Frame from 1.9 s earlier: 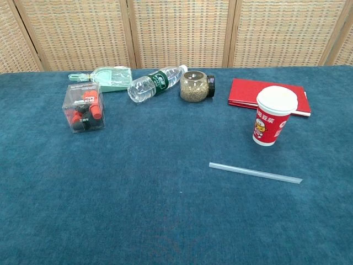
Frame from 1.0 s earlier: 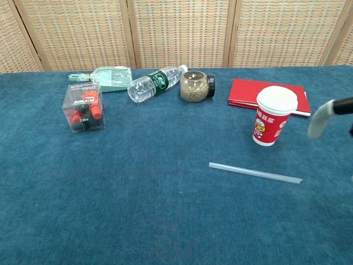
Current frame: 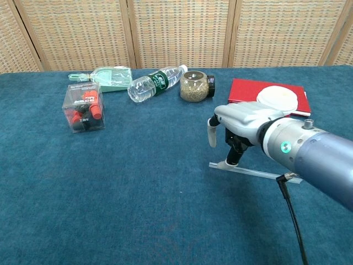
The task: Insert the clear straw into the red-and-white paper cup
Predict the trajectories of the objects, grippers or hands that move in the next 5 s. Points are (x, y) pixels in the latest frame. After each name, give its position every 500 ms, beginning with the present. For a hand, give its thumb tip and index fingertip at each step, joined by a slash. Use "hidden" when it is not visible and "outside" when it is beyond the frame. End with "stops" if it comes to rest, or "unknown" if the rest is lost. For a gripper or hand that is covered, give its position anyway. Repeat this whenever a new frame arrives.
clear plastic straw: (256, 173) (256, 173) (256, 173) (256, 172) (255, 171) (234, 152) (213, 60) (236, 21) (267, 20) (282, 36) (282, 40)
five-fingered robot hand: (218, 166)/(213, 146) (220, 166)/(221, 153) (224, 167)/(227, 159) (225, 170)/(228, 163) (225, 171)/(228, 166) (207, 150)/(209, 145) (190, 36)/(192, 30) (224, 3)/(228, 1) (264, 0)/(269, 0) (280, 5)/(284, 2) (279, 6)/(283, 2)

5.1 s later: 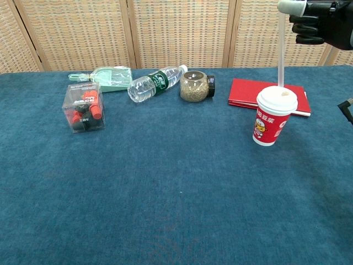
clear plastic straw: (281, 40) (281, 45) (282, 48) (281, 50) (282, 52) (284, 53) (282, 51) (283, 54) (281, 54) (282, 58) (282, 64)
five-fingered robot hand: (279, 6)/(283, 2) (279, 12)/(283, 8) (278, 17)/(282, 13) (277, 22)/(282, 18) (276, 25)/(280, 21) (277, 26)/(281, 22) (277, 24)/(281, 20) (277, 26)/(281, 23) (277, 27)/(281, 23) (278, 30)/(282, 26) (278, 38)/(283, 34)

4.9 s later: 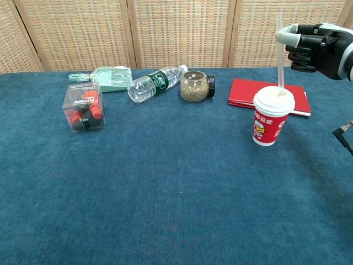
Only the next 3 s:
clear plastic straw: (281, 63) (286, 70) (281, 82) (282, 84) (283, 93) (284, 97) (287, 97)
five-fingered robot hand: (277, 36)/(281, 33) (283, 44)/(287, 40) (279, 58)/(283, 54) (281, 62)/(285, 57) (279, 71)/(288, 64) (282, 73)/(282, 60) (319, 78)/(306, 33)

